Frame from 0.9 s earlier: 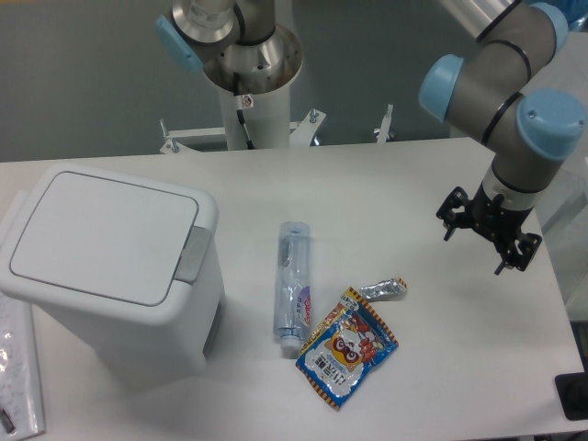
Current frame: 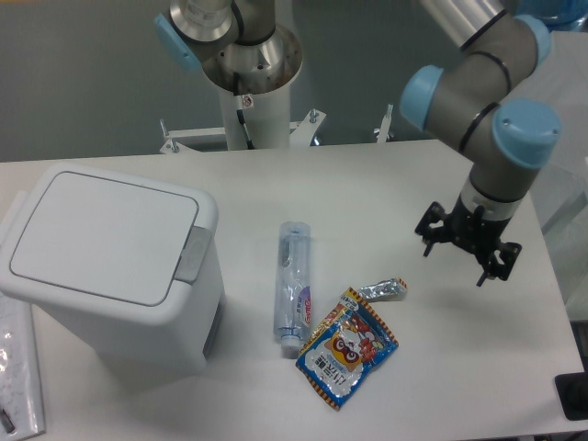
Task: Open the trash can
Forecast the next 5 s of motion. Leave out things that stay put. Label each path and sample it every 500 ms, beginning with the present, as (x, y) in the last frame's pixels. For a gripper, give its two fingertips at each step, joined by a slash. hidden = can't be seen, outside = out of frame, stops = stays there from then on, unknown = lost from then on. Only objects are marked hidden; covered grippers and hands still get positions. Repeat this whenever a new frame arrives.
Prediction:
white trash can lid: (105, 237) (105, 237) (105, 237) (105, 237) (105, 237) (105, 237) (105, 237) (87, 225) (23, 184) stops
gripper: (478, 279)/(428, 252) (441, 302)/(386, 286) (367, 339)/(309, 320) (295, 319)/(235, 281) (250, 299)/(195, 256) (249, 299)/(194, 256) (250, 300)/(196, 258) (249, 300)/(195, 258) (249, 301)/(196, 260) (256, 296)/(201, 254) (340, 277)/(279, 240)

